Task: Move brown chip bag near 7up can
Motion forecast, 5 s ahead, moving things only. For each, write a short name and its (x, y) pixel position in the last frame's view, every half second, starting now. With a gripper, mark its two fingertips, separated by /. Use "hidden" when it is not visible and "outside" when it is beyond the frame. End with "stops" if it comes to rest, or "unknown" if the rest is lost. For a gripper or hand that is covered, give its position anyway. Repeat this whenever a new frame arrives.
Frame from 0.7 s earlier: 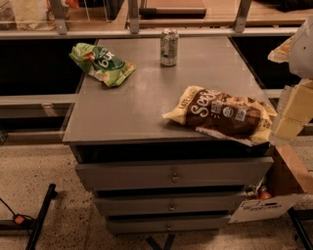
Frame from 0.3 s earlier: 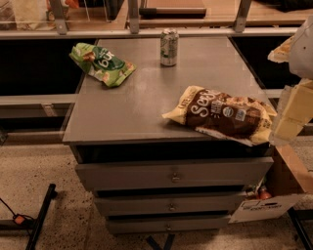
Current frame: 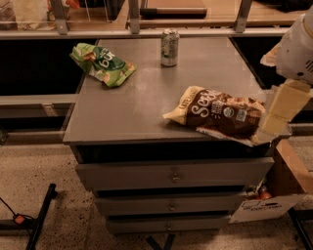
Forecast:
brown chip bag: (224, 115) (224, 115) (225, 116) (226, 116) (226, 115) (228, 113) (234, 107) (238, 95) (242, 83) (240, 73) (232, 66)
robot gripper with yellow fingers: (259, 141)/(262, 62) (245, 137)/(253, 71) (237, 136)/(247, 84) (232, 137)/(241, 97) (231, 135)/(239, 108) (233, 130)/(240, 112) (238, 122)/(245, 105) (242, 106)/(249, 90) (246, 91)/(253, 76) (244, 83)/(251, 68) (236, 76)/(243, 61)

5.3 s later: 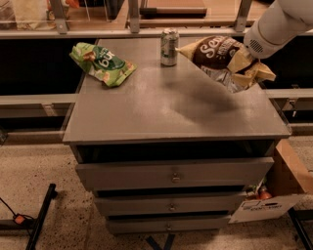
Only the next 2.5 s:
brown chip bag: (226, 62) (220, 62) (217, 63) (216, 67) (216, 69) (215, 69)
robot gripper with yellow fingers: (230, 72)/(237, 58) (225, 71)/(231, 57) (221, 71)/(227, 57) (219, 69)/(226, 56) (216, 75)/(227, 51) (214, 81)/(228, 47)

